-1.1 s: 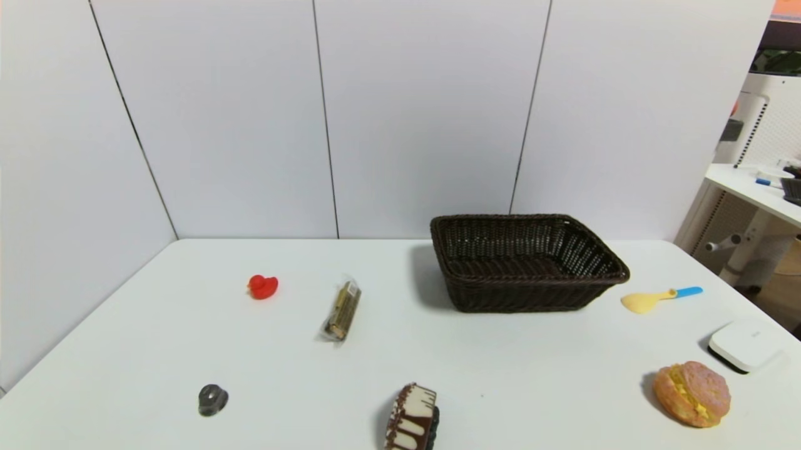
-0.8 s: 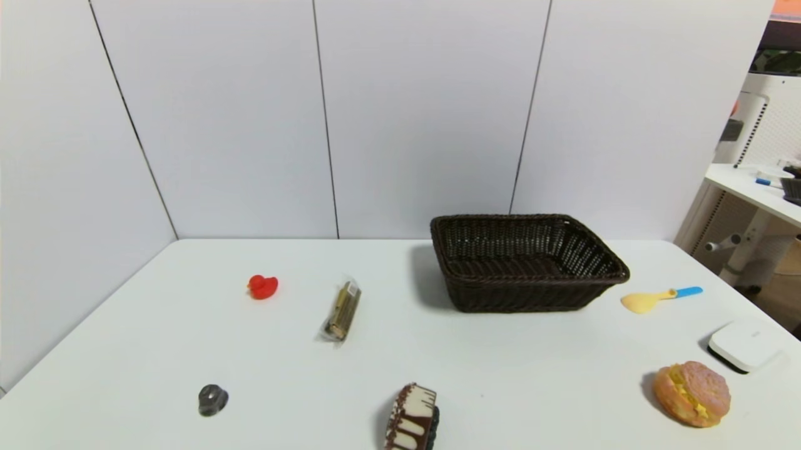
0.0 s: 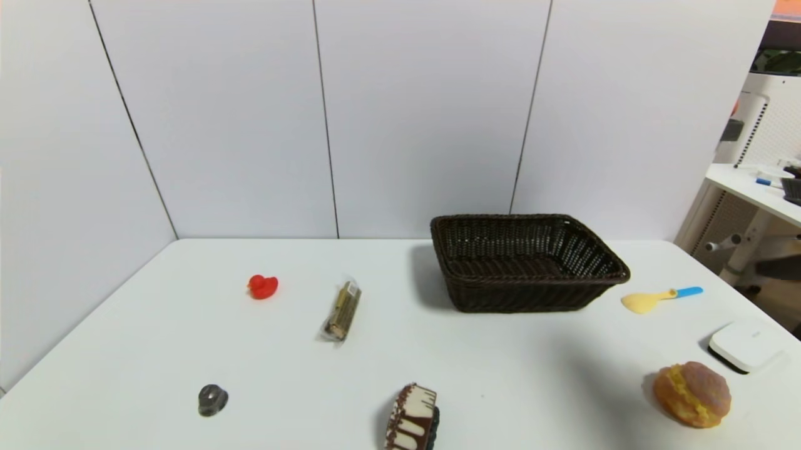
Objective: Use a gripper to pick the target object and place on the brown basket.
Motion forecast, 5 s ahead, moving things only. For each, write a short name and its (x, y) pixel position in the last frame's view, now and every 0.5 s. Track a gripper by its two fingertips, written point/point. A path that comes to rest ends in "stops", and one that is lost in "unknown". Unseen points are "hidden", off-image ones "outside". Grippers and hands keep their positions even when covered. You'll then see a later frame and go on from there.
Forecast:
cream puff pastry: (691, 394) (691, 394) (691, 394) (691, 394) (691, 394) (691, 395) (692, 386) (680, 285) (604, 209) (569, 213) (565, 235)
black robot gripper: outside (711, 370)/(792, 376) (675, 387)/(757, 391) (654, 389)/(735, 392) (652, 404)/(731, 406) (662, 406)/(725, 402) (671, 396)/(722, 389) (655, 295)/(703, 289) (581, 218)/(620, 213) (545, 221)/(581, 216) (538, 229)/(584, 224)

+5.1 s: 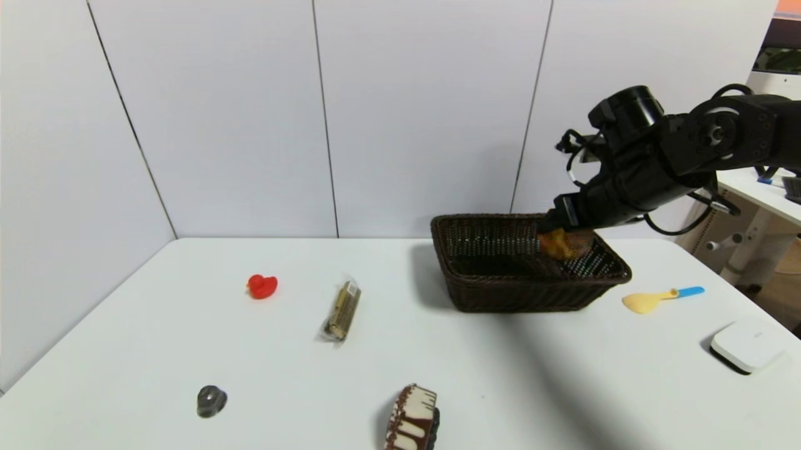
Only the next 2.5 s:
cream puff pastry: (564, 238) (484, 265) (474, 264) stops
black robot gripper: (537, 230)/(584, 225) (533, 228)/(581, 223) (650, 269)/(702, 262) outside outside outside

